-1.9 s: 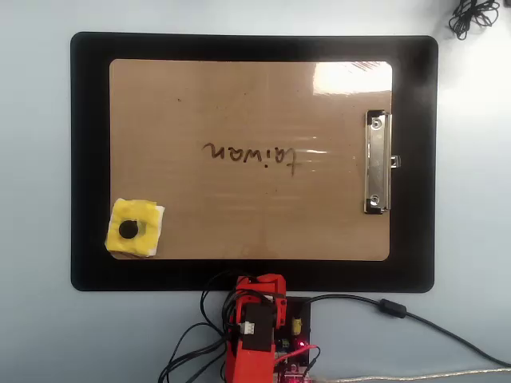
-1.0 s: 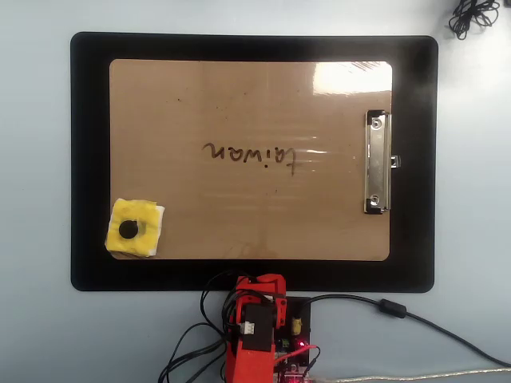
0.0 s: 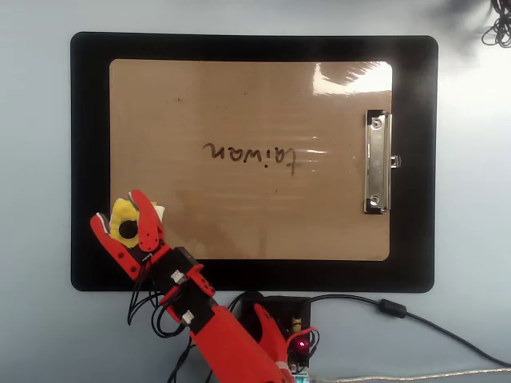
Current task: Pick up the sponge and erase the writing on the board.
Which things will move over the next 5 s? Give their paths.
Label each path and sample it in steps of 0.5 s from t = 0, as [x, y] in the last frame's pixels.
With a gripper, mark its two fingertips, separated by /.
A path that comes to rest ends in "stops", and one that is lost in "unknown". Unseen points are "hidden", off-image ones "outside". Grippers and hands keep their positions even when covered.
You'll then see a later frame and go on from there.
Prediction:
yellow sponge with black knob: [134, 228] [134, 228] [134, 228] [146, 222] [175, 206] [204, 190] [250, 181] [287, 138] [299, 146] [301, 148] [300, 143]
red robot gripper: [98, 214]/[132, 191] [98, 226]/[126, 202] [104, 234]/[127, 209] [125, 226]/[146, 204] [158, 204]/[177, 189] [191, 182]/[208, 174] [240, 164]/[256, 162] [284, 119]/[298, 120] [301, 125]/[314, 128] stops

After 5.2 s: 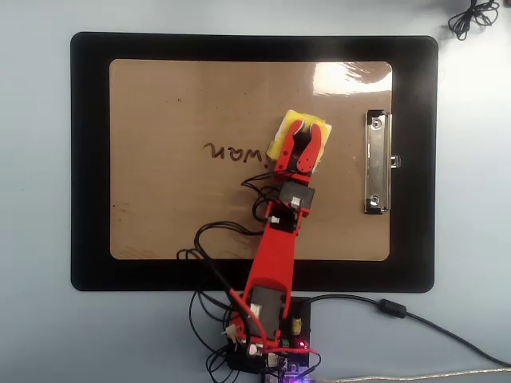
yellow sponge with black knob: [299, 140] [276, 140] [252, 140] [241, 168] [236, 185] [237, 176] [234, 170] [220, 170] [209, 155] [191, 153] [167, 198]
red robot gripper: [301, 121]/[314, 124] [274, 122]/[287, 123] [247, 122]/[260, 122] [234, 151]/[248, 150] [230, 168]/[243, 168] [232, 159]/[245, 158] [229, 152]/[242, 152] [211, 154]/[225, 152] [199, 139]/[212, 136] [178, 137]/[191, 133] [151, 183]/[164, 177]

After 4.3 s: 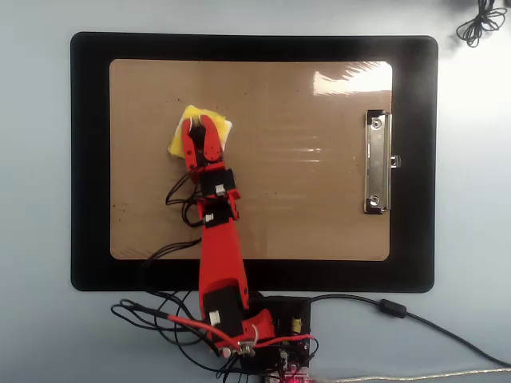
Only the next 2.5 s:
yellow sponge with black knob: [200, 135] [176, 180] [153, 225] [147, 232] stops
red robot gripper: [188, 119]/[202, 116] [162, 165]/[175, 159] [135, 211]/[147, 203] [127, 218]/[139, 210] [120, 214]/[145, 198] [131, 225]/[164, 207]

